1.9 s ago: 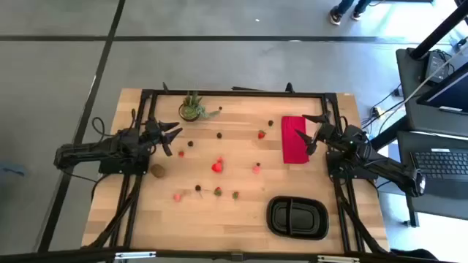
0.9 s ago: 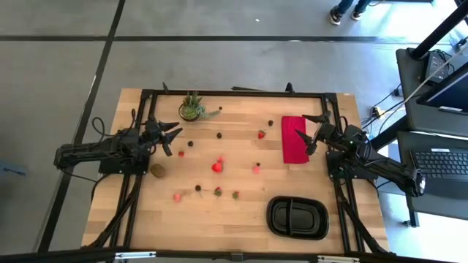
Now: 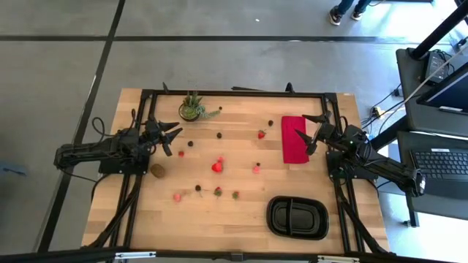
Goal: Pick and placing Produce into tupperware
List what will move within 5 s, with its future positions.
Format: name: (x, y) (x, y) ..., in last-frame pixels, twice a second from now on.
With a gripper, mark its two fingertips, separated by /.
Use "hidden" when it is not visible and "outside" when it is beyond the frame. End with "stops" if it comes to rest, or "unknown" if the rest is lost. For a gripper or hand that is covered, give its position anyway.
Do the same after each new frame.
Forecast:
robot's right gripper: (295, 130)/(302, 116) (295, 130)/(302, 116) (295, 130)/(302, 116) (295, 130)/(302, 116) (294, 131)/(300, 119) (294, 120)/(300, 108) (272, 116)/(281, 106) (271, 120)/(280, 111) (268, 126)/(276, 117) (267, 128)/(274, 119) (269, 127)/(274, 121)

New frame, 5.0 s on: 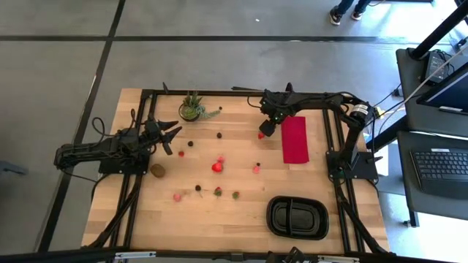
robot's right gripper: (269, 127)/(274, 121) (270, 126)/(273, 123) (279, 138)/(282, 134) (296, 177)/(300, 173) (286, 206)/(290, 202) (275, 218)/(279, 214) (274, 219)/(279, 215) (263, 213)/(268, 208) (247, 182)/(249, 176) (242, 170)/(244, 162) (241, 173)/(244, 160)

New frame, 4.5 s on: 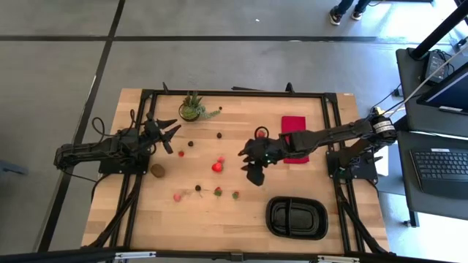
robot's right gripper: (242, 170)/(244, 162) (241, 173)/(244, 160) (250, 169)/(257, 158) (253, 171)/(260, 161) (253, 173)/(260, 163) (253, 176)/(261, 168) (256, 174)/(258, 170) (261, 182)/(264, 178) (285, 214)/(289, 211) (303, 222)/(308, 220) (301, 225)/(306, 223)

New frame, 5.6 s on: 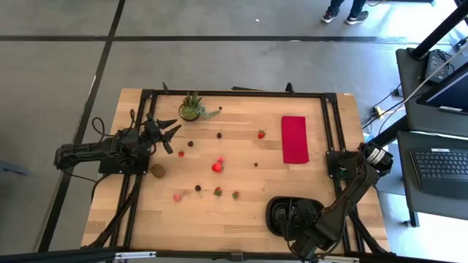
robot's right gripper: (300, 225)/(307, 223) (298, 226)/(308, 223) (284, 207)/(293, 201) (268, 183)/(274, 175) (256, 162)/(263, 155) (253, 160)/(260, 153) (253, 164)/(259, 157) (253, 166)/(259, 160) (253, 168)/(258, 163) stops

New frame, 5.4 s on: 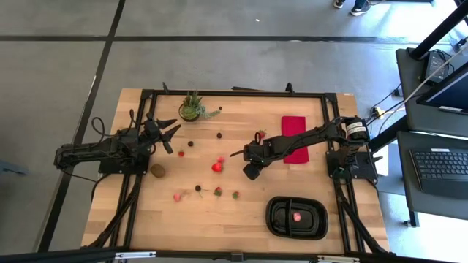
robot's right gripper: (255, 166)/(257, 163) (255, 165)/(257, 164) (255, 167)/(258, 164) (256, 168)/(259, 165) (257, 166)/(259, 164) (258, 167)/(259, 164) (275, 203)/(278, 201) (281, 216)/(284, 214) stops

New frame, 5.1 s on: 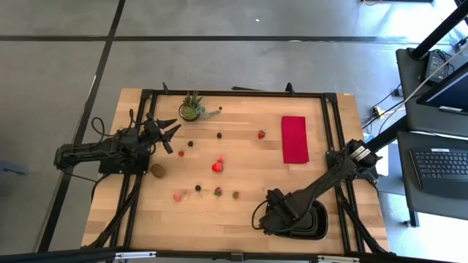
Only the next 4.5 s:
robot's right gripper: (281, 218)/(286, 214) (280, 218)/(286, 214) (278, 218)/(284, 213) (257, 203)/(260, 196) (234, 199)/(234, 192) (234, 202)/(234, 195) (234, 200)/(234, 197) (234, 198)/(234, 198) (243, 196)/(243, 196) (276, 211)/(276, 211)

